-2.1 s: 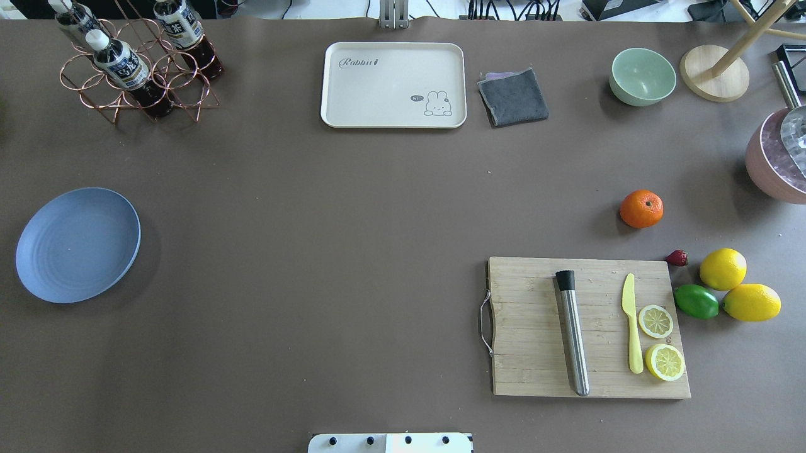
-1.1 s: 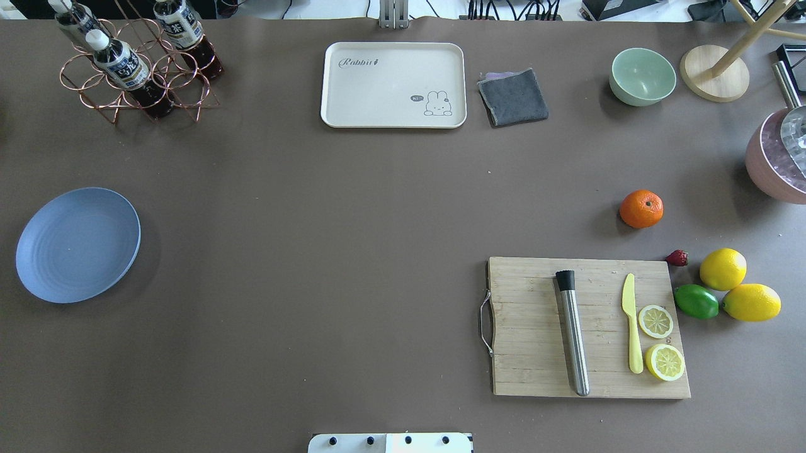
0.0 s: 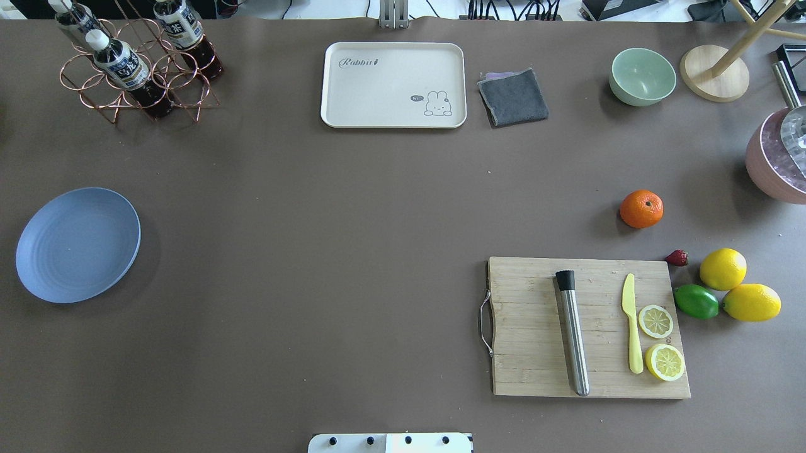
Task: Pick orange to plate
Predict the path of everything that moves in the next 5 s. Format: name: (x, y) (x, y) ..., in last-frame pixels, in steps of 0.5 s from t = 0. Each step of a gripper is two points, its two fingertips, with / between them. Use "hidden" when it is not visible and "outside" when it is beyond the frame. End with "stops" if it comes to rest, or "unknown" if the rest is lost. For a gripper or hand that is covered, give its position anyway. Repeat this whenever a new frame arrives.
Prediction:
blue plate: (78, 245) (78, 245) (78, 245) (78, 245) (80, 245) (90, 240) (160, 228) (294, 229) (370, 254) (384, 264) (384, 262)
robot's left gripper: outside outside outside outside/(35, 231) (25, 233)/(49, 236) (45, 230)/(48, 231) (95, 217)/(97, 217) (238, 228)/(240, 228) (319, 265)/(321, 264) (328, 269)/(330, 268) (327, 267)/(329, 266)
robot's right gripper: outside outside outside outside outside outside outside (723, 182)/(764, 180) (634, 188)/(676, 184) (615, 207)/(655, 198) (622, 214)/(659, 203)

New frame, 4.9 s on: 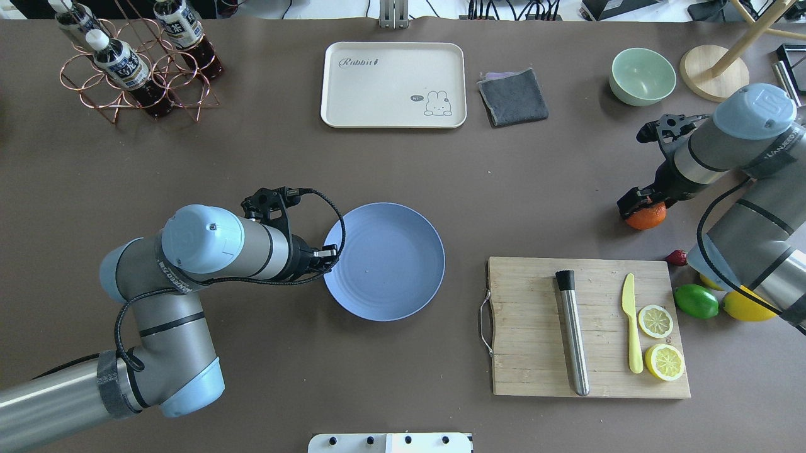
orange: (645, 210) (604, 198) (485, 216) (413, 258) (379, 271) stops
robot's left gripper: (327, 267)/(329, 266) (307, 256)/(330, 251) (244, 220)/(289, 213) (210, 207)/(256, 201) (204, 209)/(250, 203) (202, 208)/(248, 202) (138, 186)/(186, 181) outside/(39, 169) outside outside outside
robot's right gripper: (622, 214)/(660, 204) (583, 194)/(616, 189) (448, 223)/(484, 224) (370, 264)/(408, 268) (357, 267)/(402, 272) (382, 242)/(431, 251) (540, 181)/(594, 185) (733, 170)/(786, 161) outside outside outside

